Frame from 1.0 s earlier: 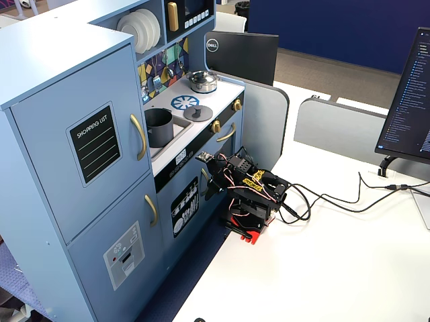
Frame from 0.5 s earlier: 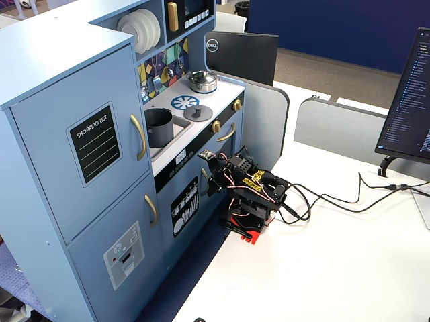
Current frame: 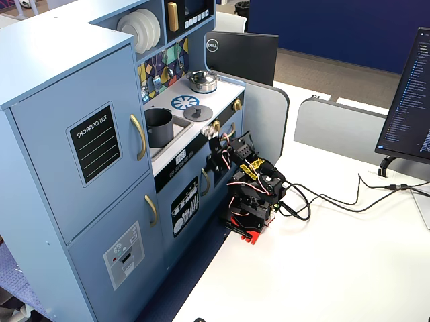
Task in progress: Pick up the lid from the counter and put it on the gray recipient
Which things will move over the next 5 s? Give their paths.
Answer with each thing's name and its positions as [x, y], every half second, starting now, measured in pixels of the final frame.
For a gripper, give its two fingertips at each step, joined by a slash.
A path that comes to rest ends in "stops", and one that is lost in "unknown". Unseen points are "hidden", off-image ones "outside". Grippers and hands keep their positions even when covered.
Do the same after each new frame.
gray lid with knob: [198, 113] [198, 113] [198, 113] [198, 113] [198, 113] [198, 113] [198, 113] [199, 112] [200, 111] [184, 95] [167, 101]
black robot gripper: [205, 170]/[207, 170] [204, 124]/[207, 124] [195, 117]/[211, 113] [193, 115]/[210, 111] [192, 115]/[208, 111] [190, 114]/[205, 110] [189, 113]/[203, 109] [192, 110]/[201, 108] [196, 108]/[200, 106] [181, 92]/[185, 90] [163, 99]/[167, 95]

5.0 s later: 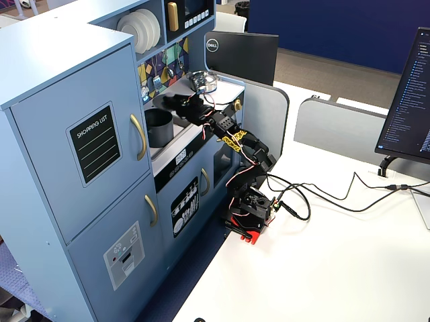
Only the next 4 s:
gray lid with knob: [167, 101] [159, 113] [156, 115] stops
black robot gripper: [163, 99]/[167, 95] [156, 110]/[159, 107] [152, 112]/[155, 109] [149, 115]/[154, 110] [157, 123]/[165, 114] [178, 145]/[186, 138] [200, 187]/[202, 187] [207, 199]/[208, 199] [207, 199]/[208, 199]

